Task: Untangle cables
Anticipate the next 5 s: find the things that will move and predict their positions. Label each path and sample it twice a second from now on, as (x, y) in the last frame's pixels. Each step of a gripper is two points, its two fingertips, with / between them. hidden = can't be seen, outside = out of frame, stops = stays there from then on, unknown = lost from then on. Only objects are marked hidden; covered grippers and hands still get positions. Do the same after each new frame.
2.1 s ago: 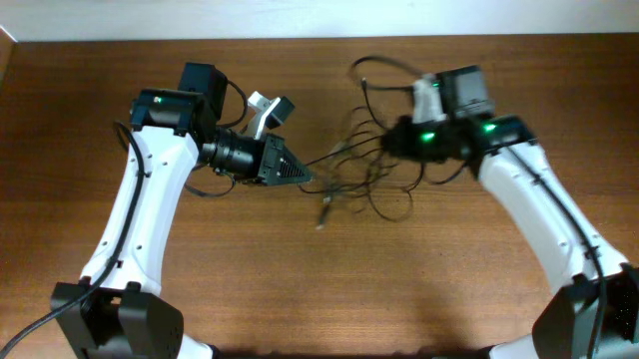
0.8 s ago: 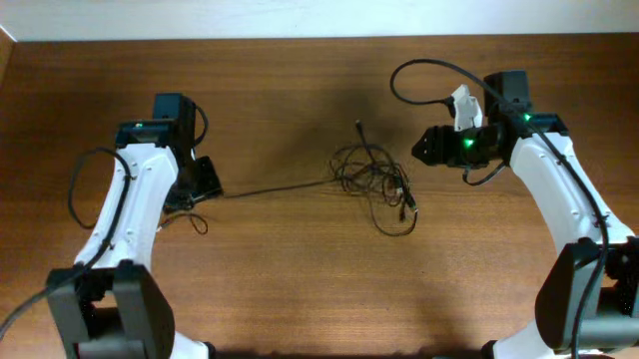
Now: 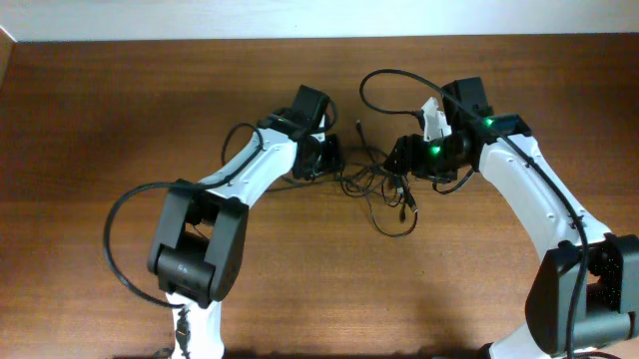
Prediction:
thick black cable: (371, 175) (368, 184) (353, 193) (344, 173) (306, 152) (258, 169) (279, 164) (288, 152) (313, 145) (337, 155) (344, 161)
thin black cable: (292, 194) (292, 195) (290, 197) (291, 197) (299, 206) (316, 222) stops
black cable with silver USB plug: (385, 185) (378, 193) (357, 202) (366, 191) (396, 183) (420, 195) stops
robot's left gripper: (326, 167)/(342, 163) (330, 166)/(330, 166) (338, 161)/(338, 161) (319, 151)/(319, 151) (201, 143)/(201, 143) (160, 150)/(160, 150) (208, 149)/(208, 149) (224, 106)/(224, 106) (283, 87)/(283, 87) (301, 96)/(343, 88) (215, 117)/(253, 94)
robot's right gripper: (386, 165)/(411, 171) (387, 166)/(413, 172) (372, 176)/(398, 183) (392, 174)/(425, 179) (442, 170)/(477, 182) (454, 168)/(493, 184) (397, 182)/(432, 192) (363, 193)/(398, 196) (356, 176)/(389, 180) (355, 175)/(389, 179) (370, 163)/(405, 169)

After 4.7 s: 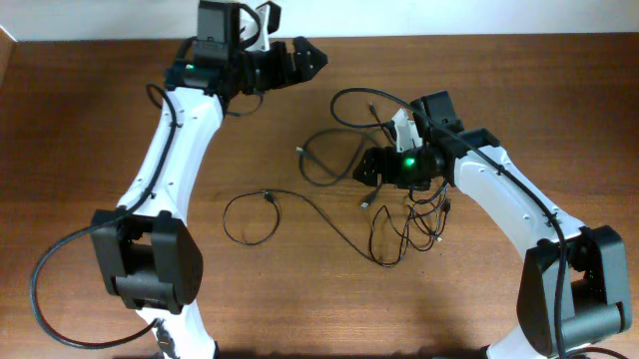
thick black cable: (342, 159) (345, 162) (346, 162) (347, 163) (347, 164) (347, 164) (344, 170) (338, 173) (338, 176) (342, 167) (366, 146)
robot's left gripper: (292, 72)/(327, 60) (179, 129)/(218, 103) stops
robot's right gripper: (355, 175)/(389, 179) (377, 159)/(405, 162) (339, 138)/(375, 124) (354, 165)/(371, 126) (353, 174)/(366, 138) (348, 184)/(358, 171) (357, 163)/(378, 133) (364, 166)/(368, 158) (378, 179)/(392, 163) (374, 168)/(374, 168) (380, 106)/(380, 105)

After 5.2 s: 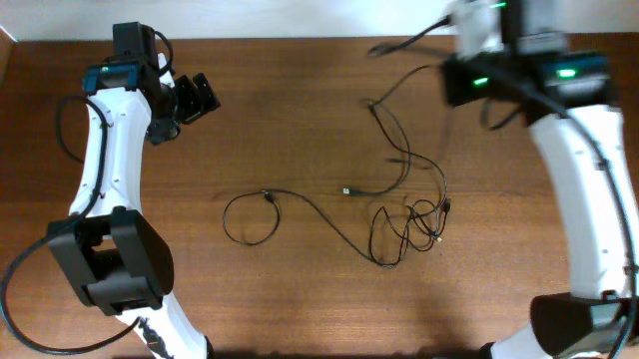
thick black cable: (406, 130) (502, 153) (534, 178) (532, 183) (532, 184) (532, 185) (531, 186) (530, 182) (533, 178) (541, 182) (543, 182)
black cable with silver USB plug: (420, 196) (430, 196) stops
robot's right gripper: (447, 70)/(447, 70) outside (630, 149)/outside (521, 157)/(537, 171) (468, 182)/(481, 198) (464, 179)/(476, 199) (465, 186)/(478, 213) (462, 202)/(462, 202) (502, 143)/(503, 143) (565, 163)/(597, 202) (463, 174)/(507, 196)

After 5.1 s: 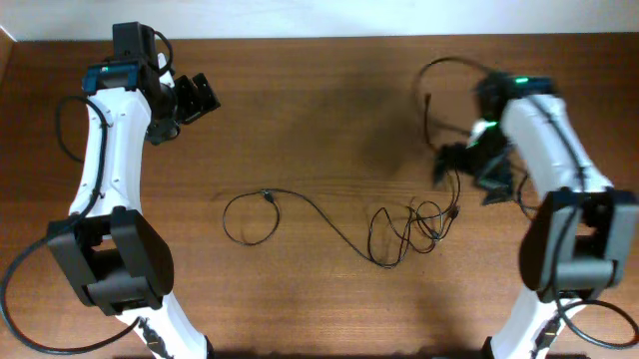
thin black cable: (316, 223) (316, 224) (315, 224) (309, 215) (300, 200) (299, 190) (301, 190) (302, 190) (304, 190) (297, 191) (262, 196)
black cable with silver USB plug: (434, 195) (434, 195) (432, 196) (416, 185) (391, 165) (385, 156) (390, 156) (391, 157) (391, 156) (388, 155) (376, 155)
robot's left gripper: (177, 129)/(217, 104) (177, 129)/(217, 104) (177, 129)/(217, 104) (177, 129)/(217, 104) (177, 129)/(217, 104) (177, 129)/(217, 104) (183, 135)/(221, 109) (295, 182)/(312, 161) (341, 184)/(353, 161) (340, 173)/(340, 173) (233, 196)/(233, 196)
robot's right gripper: (432, 188)/(477, 203) (369, 209)/(407, 214) (381, 207)/(403, 210) (398, 215)/(399, 216) (349, 122)/(349, 122) (381, 93)/(381, 93) (403, 91)/(403, 91) (407, 97)/(408, 97) (405, 97)/(405, 97) (402, 99)/(402, 99) (432, 93)/(432, 93)

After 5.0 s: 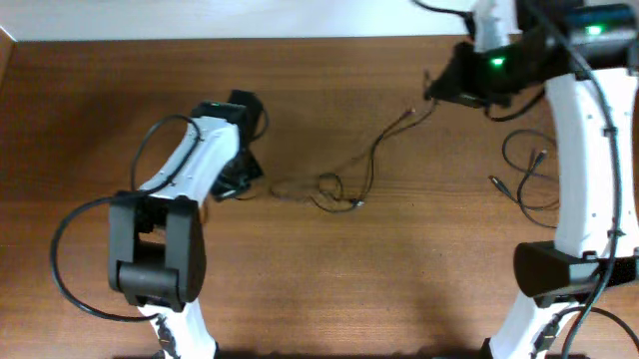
thin black cable: (262, 196) (254, 205) (254, 210) (255, 213) (255, 213) (256, 214) (264, 217) (269, 222) (268, 223) (269, 227) (261, 223)
black cable with silver USB plug: (376, 155) (343, 159) (328, 176) (317, 188) (310, 193) (302, 203) (304, 204) (300, 209) (300, 204) (308, 203) (301, 202)
robot's left gripper: (233, 196)/(233, 196) (174, 193)/(174, 193) (170, 192)/(170, 192) (182, 188)/(182, 188) (182, 188)/(182, 188) (181, 189)/(181, 189) (210, 189)/(210, 189) (216, 203)/(216, 203) (207, 208)/(207, 208) (213, 215)/(213, 215) (213, 215)/(213, 215)
robot's right gripper: (432, 93)/(432, 93) (491, 92)/(492, 92) (483, 112)/(483, 112) (416, 153)/(417, 153) (358, 178)/(398, 179) (288, 224)/(326, 205) (266, 198)/(298, 184) (245, 203)/(271, 195) (217, 216)/(240, 204) (243, 221)/(249, 218) (254, 202)/(255, 202)

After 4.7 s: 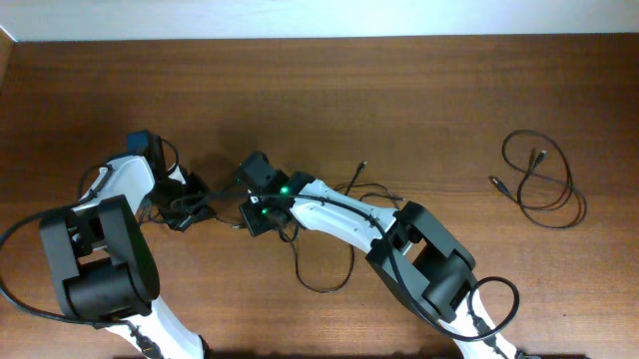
thin black cable: (270, 227) (255, 220) (262, 220) (265, 220) stops
black cable with silver USB plug: (310, 203) (295, 201) (333, 164) (435, 184) (506, 201) (506, 224) (505, 241) (499, 236) (478, 223) (488, 210) (515, 202)
robot's right gripper: (256, 220)/(256, 219) (244, 166)/(244, 166) (350, 111)/(350, 111) (502, 126)/(502, 126) (510, 144)/(510, 144) (557, 229)/(559, 232) (541, 233)/(551, 257) (533, 236)/(548, 277) (528, 250)/(528, 250) (548, 173)/(549, 173) (489, 162)/(524, 189)

